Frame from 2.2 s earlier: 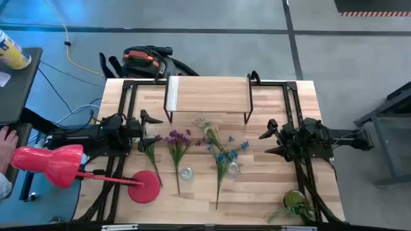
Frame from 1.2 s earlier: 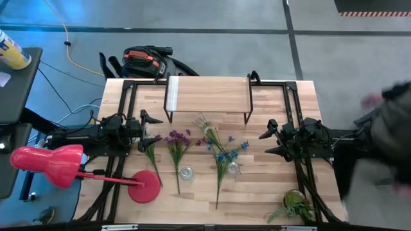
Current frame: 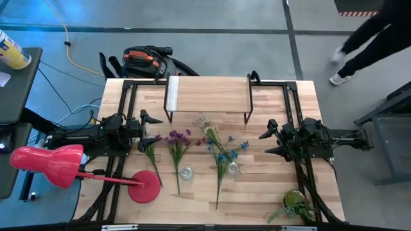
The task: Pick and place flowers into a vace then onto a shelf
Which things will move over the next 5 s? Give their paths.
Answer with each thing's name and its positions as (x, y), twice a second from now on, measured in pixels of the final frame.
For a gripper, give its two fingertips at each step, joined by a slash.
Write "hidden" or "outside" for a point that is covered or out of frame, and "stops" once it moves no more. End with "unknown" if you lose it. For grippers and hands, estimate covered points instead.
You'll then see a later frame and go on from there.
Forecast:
blue flower bunch: (224, 164) (224, 164) (224, 164) (224, 164) (224, 164) (224, 164) (224, 164) (224, 164) (223, 162) (222, 157) (221, 154)
small clear glass vase: (233, 169) (233, 169) (233, 169) (233, 169) (233, 169) (233, 169) (233, 169) (233, 169) (232, 166) (231, 162) (230, 158)
robot's left gripper: (164, 122)/(163, 140) (163, 121)/(161, 136) (161, 115)/(156, 118) (158, 110)/(155, 110) (159, 111)/(155, 112) (160, 113)/(158, 115) (161, 115)/(158, 117) (161, 117)/(159, 119) (161, 118)/(160, 120) (160, 115)/(160, 117) (158, 111)/(158, 112)
robot's right gripper: (265, 151)/(258, 139) (265, 151)/(258, 139) (260, 135)/(258, 125) (264, 113)/(263, 111) (261, 124)/(257, 124) (255, 156)/(260, 149) (250, 175)/(250, 162) (235, 179)/(236, 166) (229, 176)/(231, 164) (224, 166)/(229, 155) (223, 163)/(228, 152)

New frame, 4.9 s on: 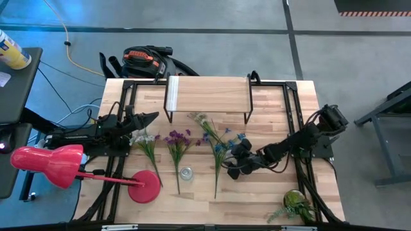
small clear glass vase: (230, 158) (230, 158) (234, 159) (240, 160) (247, 161) (250, 163) (250, 165) (250, 166) (251, 169) (255, 173) (256, 174)
robot's left gripper: (159, 113)/(159, 114) (157, 109)/(157, 110) (164, 113)/(163, 113) (168, 112)/(166, 110) (186, 110)/(187, 110) (199, 125)/(204, 123) (202, 131)/(208, 130) (208, 135)/(211, 135) (209, 157)/(215, 161) (212, 166)/(221, 168) (217, 153)/(225, 156)
robot's right gripper: (223, 162)/(228, 152) (224, 164)/(228, 156) (225, 165)/(231, 157) (234, 165)/(239, 157) (240, 166)/(246, 158) (244, 168)/(249, 160) (246, 173)/(250, 164) (242, 172)/(247, 163) (241, 173)/(245, 165) (248, 182)/(251, 172) (249, 180)/(252, 170)

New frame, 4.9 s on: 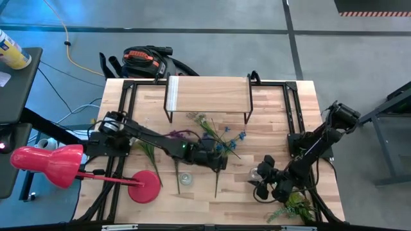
blue flower bunch: (221, 154) (221, 154) (221, 154) (223, 153) (230, 149) (249, 149) (267, 147) (279, 142) (277, 148) (272, 151) (268, 149)
white flower bunch: (209, 130) (209, 130) (209, 130) (212, 129) (217, 128) (227, 127) stops
small clear glass vase: (256, 175) (256, 173) (256, 172) (257, 173) (259, 174) (265, 179) (268, 182) (266, 180) (257, 174) (253, 169) (244, 167)
robot's left gripper: (216, 155)/(224, 157) (219, 159)/(227, 162) (212, 157)/(221, 160) (213, 156)/(221, 159) (217, 148)/(219, 148) (243, 156)/(244, 157) (263, 146)/(264, 147) (264, 146)/(265, 147) (256, 155)/(257, 156) (254, 154)/(255, 156) (250, 151)/(252, 153)
robot's right gripper: (248, 181)/(251, 170) (250, 179)/(253, 169) (250, 178)/(253, 168) (250, 178)/(253, 168) (252, 180)/(255, 169) (259, 186)/(261, 174) (261, 187)/(262, 175) (256, 186)/(257, 173) (247, 178)/(249, 166) (244, 172)/(247, 160) (232, 173)/(235, 161)

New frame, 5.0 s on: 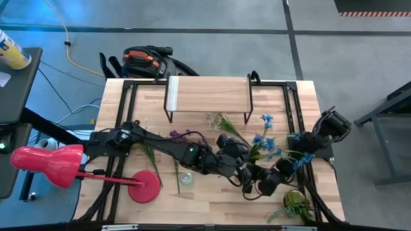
blue flower bunch: (268, 149) (268, 149) (266, 149) (264, 149) (263, 148) (267, 141) (280, 132) (266, 130) (256, 130) (258, 137) (259, 135)
robot's left gripper: (250, 151)/(252, 153) (250, 151)/(251, 153) (249, 151)/(250, 154) (248, 151)/(250, 154) (247, 148)/(248, 150) (255, 139)/(257, 142) (267, 133)/(268, 135) (260, 134)/(261, 135) (247, 136)/(247, 138) stops
robot's right gripper: (232, 173)/(235, 161) (233, 176)/(236, 163) (241, 173)/(245, 161) (244, 174)/(248, 162) (243, 173)/(247, 162) (241, 169)/(245, 159) (237, 170)/(241, 160) stops

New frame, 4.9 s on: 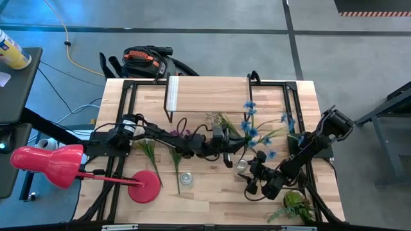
blue flower bunch: (259, 135) (259, 134) (260, 134) (261, 135) (263, 141) (260, 153) (256, 163) (262, 165) (268, 168) (271, 169) (271, 169)
small clear glass vase: (242, 167) (242, 167) (242, 167) (241, 165) (239, 162) (240, 163) (241, 165) (247, 170) (253, 175) (256, 177) (257, 178)
robot's left gripper: (249, 140)/(249, 141) (251, 139)/(251, 140) (251, 139)/(251, 140) (252, 139)/(252, 140) (253, 142)/(253, 144) (251, 151)/(252, 154) (243, 158)/(244, 161) (235, 145)/(237, 148) (239, 135)/(242, 141) (241, 132)/(246, 136) (242, 136)/(246, 136)
robot's right gripper: (238, 173)/(241, 163) (238, 173)/(242, 163) (238, 174)/(242, 163) (236, 172)/(240, 161) (235, 170)/(238, 160) (236, 169)/(239, 159) (237, 171)/(240, 161) (242, 173)/(246, 163) (250, 182)/(252, 171) (251, 185)/(253, 174) (252, 185)/(254, 174)

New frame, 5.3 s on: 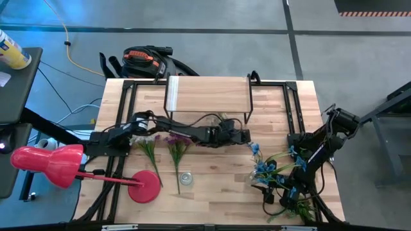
white flower bunch: (230, 128) (230, 129) (228, 131) (220, 138) (219, 138) (219, 138) (219, 137) (227, 135) (249, 133) (277, 128) (299, 124)
robot's left gripper: (241, 134)/(249, 133) (244, 133)/(250, 132) (236, 138)/(242, 139) (220, 143)/(226, 145) (222, 146)/(229, 147) (220, 145)/(232, 146) (217, 141)/(222, 141) (223, 144)/(225, 144) (249, 136)/(251, 137) (268, 140)/(269, 141) (284, 133)/(285, 135)

